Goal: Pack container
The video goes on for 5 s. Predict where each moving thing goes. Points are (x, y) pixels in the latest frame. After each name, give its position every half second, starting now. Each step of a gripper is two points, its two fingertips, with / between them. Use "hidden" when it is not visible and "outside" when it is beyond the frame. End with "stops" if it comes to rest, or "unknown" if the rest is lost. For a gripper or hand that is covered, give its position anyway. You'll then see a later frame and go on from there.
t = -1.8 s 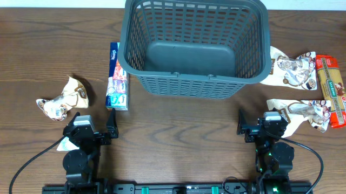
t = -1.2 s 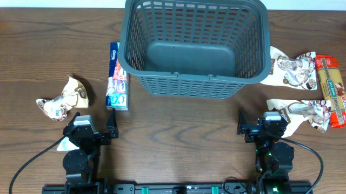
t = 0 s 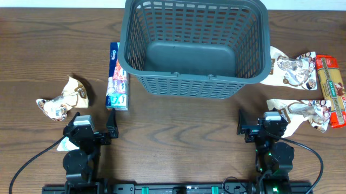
beige snack pouch with brown label: (298, 116) (298, 116) (298, 116) (298, 116) (298, 116) (298, 116) (298, 116) (298, 116) (298, 116) (299, 119) (302, 99)
robot's right gripper: (242, 111)/(271, 110) (270, 105)/(298, 117) (308, 99)/(342, 120) (302, 81)/(336, 100) (334, 78)/outside (318, 71)/(328, 99) (330, 95)/(340, 123) (307, 104)/(316, 129) (298, 110)/(305, 134) (297, 122)/(298, 123) (307, 93)/(307, 94)

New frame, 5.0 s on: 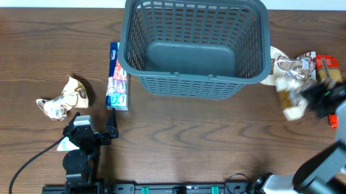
beige snack pouch with brown label: (302, 99) (290, 36) (246, 25) (210, 41) (208, 53) (207, 58) stops
robot's right gripper: (307, 93)/(307, 94) outside (224, 22)/(225, 23) (212, 48)/(213, 48) (210, 60)/(211, 61) (196, 65)/(219, 66) (217, 1)/(248, 6) outside/(329, 29) (317, 20)/(320, 49) (305, 32)/(303, 58) (298, 54)/(299, 76)

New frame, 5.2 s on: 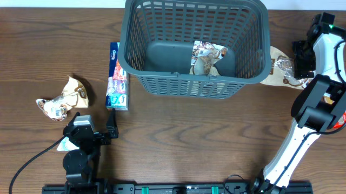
beige snack pouch with brown label: (290, 69) (288, 70) (290, 70) (294, 51) (294, 9) (242, 14) (199, 32) (186, 53) (186, 57) stops
robot's right gripper: (297, 56)/(298, 78) (290, 64)/(292, 85) (292, 73)/(292, 74) (292, 47)/(292, 48) outside (217, 0)/(218, 0) (194, 33)/(194, 33) (188, 41)/(206, 40) (185, 26)/(209, 22) outside (338, 26)/outside

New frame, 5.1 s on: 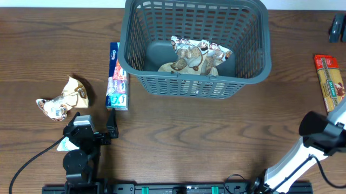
spaghetti packet with red ends: (331, 91) (331, 91) (331, 91) (331, 91) (331, 91) (331, 91) (332, 90) (336, 85) (322, 63) (302, 11) (258, 2)
robot's right gripper: (334, 32)/outside outside (327, 91)/outside (327, 92)/outside (320, 96)/(345, 97) (322, 96)/outside (322, 97)/outside (341, 96)/(342, 96) (315, 71)/(316, 71) outside outside

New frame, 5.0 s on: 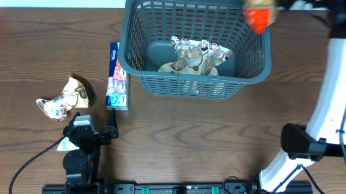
spaghetti packet with red ends: (258, 2) (206, 32) (200, 55) (197, 68) (192, 75) stops
robot's left gripper: (80, 113)/(110, 112) (80, 113)/(110, 112) (80, 113)/(110, 112) (80, 113)/(110, 112) (80, 113)/(110, 112) (80, 113)/(110, 112) (80, 113)/(110, 112) (80, 113)/(110, 112) (79, 109)/(110, 109) (69, 88)/(103, 88) (90, 83)/(118, 84)
robot's right gripper: outside (203, 39)/(203, 38) (212, 55)/(213, 53) (203, 56)/(216, 38) outside (344, 2)/outside outside outside stops

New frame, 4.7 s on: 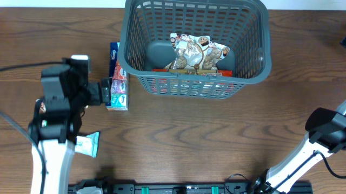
colourful Kleenex tissue multipack: (118, 77) (118, 77) (118, 77) (118, 77) (118, 77) (118, 77) (117, 75) (116, 71) (86, 57) (67, 40) (125, 30)
robot's left gripper: (76, 76)/(108, 79) (91, 85)/(118, 84) (94, 80)/(119, 79) (98, 78)/(122, 77) (107, 79)/(130, 80) (106, 80)/(130, 81) (107, 86)/(130, 87) (115, 84)/(121, 84) (102, 77)/(107, 76) (70, 50)/(76, 48) (120, 18)/(128, 19)

